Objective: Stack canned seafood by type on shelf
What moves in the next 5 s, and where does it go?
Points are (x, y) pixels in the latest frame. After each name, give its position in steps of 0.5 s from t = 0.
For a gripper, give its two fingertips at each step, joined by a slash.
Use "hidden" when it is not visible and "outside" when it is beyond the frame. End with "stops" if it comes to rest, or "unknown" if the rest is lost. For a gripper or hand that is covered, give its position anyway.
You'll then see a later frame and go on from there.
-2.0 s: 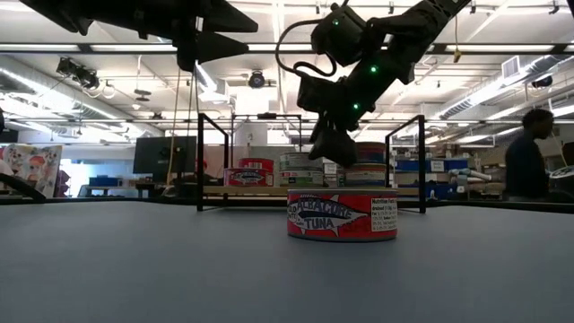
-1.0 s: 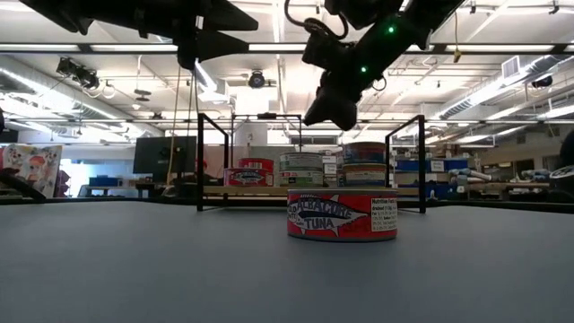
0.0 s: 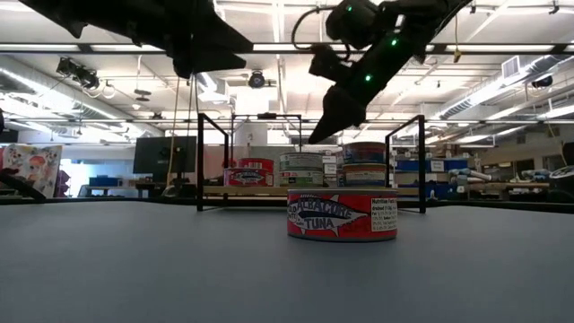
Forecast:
red albacore tuna can: (342, 214) (342, 214) (342, 214) (342, 214) (342, 214) (341, 214) (341, 214) (341, 214) (332, 179) (321, 160) (290, 127)
robot's left gripper: (245, 64)/(253, 48) (243, 60)/(239, 52) (232, 42)/(231, 41) (287, 55)/(284, 53) (304, 142)/(288, 146) (306, 174)/(292, 186) (307, 190)/(291, 203) (308, 197)/(301, 205) (325, 150)/(324, 150) (327, 133)/(327, 133) (292, 104)/(292, 104)
robot's right gripper: (309, 143)/(309, 143) (321, 129)/(321, 129) (356, 127)/(356, 128) (400, 159)/(400, 159) (411, 151)/(410, 152) (408, 148)/(407, 148) (407, 146)/(407, 147) (407, 146)/(407, 147) (411, 146)/(410, 147) (444, 140)/(443, 141) (443, 138)/(441, 139)

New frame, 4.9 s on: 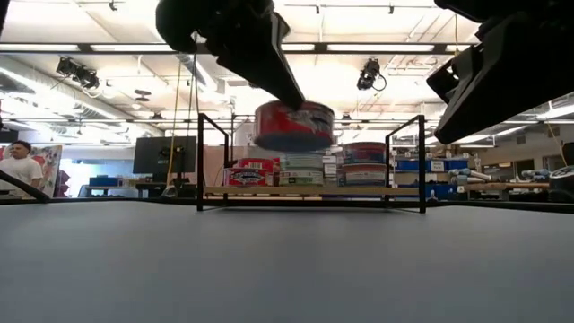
red albacore tuna can: (294, 127) (271, 127) (274, 115) (270, 116) (255, 128) (251, 151) (250, 157) stops
robot's left gripper: (301, 104)/(301, 104) (281, 113)/(281, 113) (284, 103)/(284, 103) (282, 103)/(282, 103) (271, 119)/(271, 119) (259, 146)/(259, 146) (264, 148)/(264, 148) (260, 150)/(261, 150) (260, 148)/(264, 152) (267, 125)/(270, 130) (281, 118)/(282, 119)
robot's right gripper: (444, 139)/(442, 139) (442, 137)/(440, 138) (442, 137)/(440, 138) (441, 136)/(439, 137) (442, 136)/(439, 137) (442, 136)/(439, 137) (441, 136)/(439, 137) (441, 136)/(439, 137) (441, 136)/(439, 137) (439, 136)/(436, 137) (406, 144)/(406, 144)

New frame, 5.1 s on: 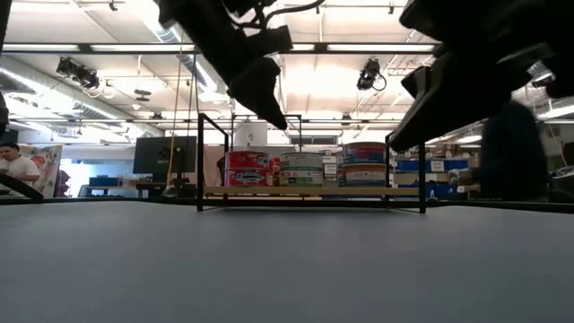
robot's left gripper: (284, 126)/(285, 127) (291, 121)/(291, 121) (262, 107)/(262, 106) (246, 109)/(246, 109) (225, 102)/(225, 101) (207, 91)/(207, 91) (207, 85)/(207, 84) (200, 83)/(200, 83) (183, 81)/(182, 81) (162, 86)/(162, 86) (158, 99)/(158, 98)
robot's right gripper: (398, 147)/(398, 147) (367, 151)/(367, 151) (326, 140)/(326, 140) (323, 128)/(323, 128) (377, 127)/(377, 127) (396, 116)/(396, 116) (395, 113)/(395, 113) (412, 124)/(412, 124) (425, 116)/(425, 116) (432, 112)/(432, 112) (434, 103)/(434, 103)

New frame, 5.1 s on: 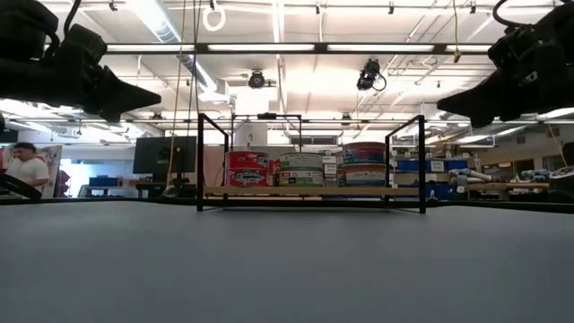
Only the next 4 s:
robot's right gripper: (437, 106)/(436, 106) (443, 88)/(443, 88) (438, 93)/(438, 94) stops

